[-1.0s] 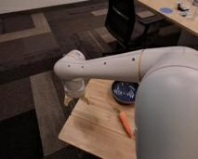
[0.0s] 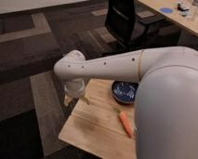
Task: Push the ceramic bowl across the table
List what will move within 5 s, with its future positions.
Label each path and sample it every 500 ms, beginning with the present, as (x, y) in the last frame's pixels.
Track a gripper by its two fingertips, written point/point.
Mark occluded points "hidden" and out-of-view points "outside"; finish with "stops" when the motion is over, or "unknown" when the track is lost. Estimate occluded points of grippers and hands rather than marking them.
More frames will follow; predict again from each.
dark blue ceramic bowl: (127, 91) (127, 91) (127, 91) (127, 91) (127, 91) (127, 91) (127, 91) (127, 91) (127, 91) (122, 82) (116, 69)
robot's right gripper: (69, 104)/(88, 102) (69, 104)/(88, 102) (69, 104)/(88, 102) (69, 104)/(88, 102) (76, 99)/(95, 99) (103, 95)/(122, 98) (103, 95)/(122, 98) (114, 97)/(132, 101) (119, 105)/(136, 108) (113, 97)/(129, 97) (106, 74)/(120, 70)

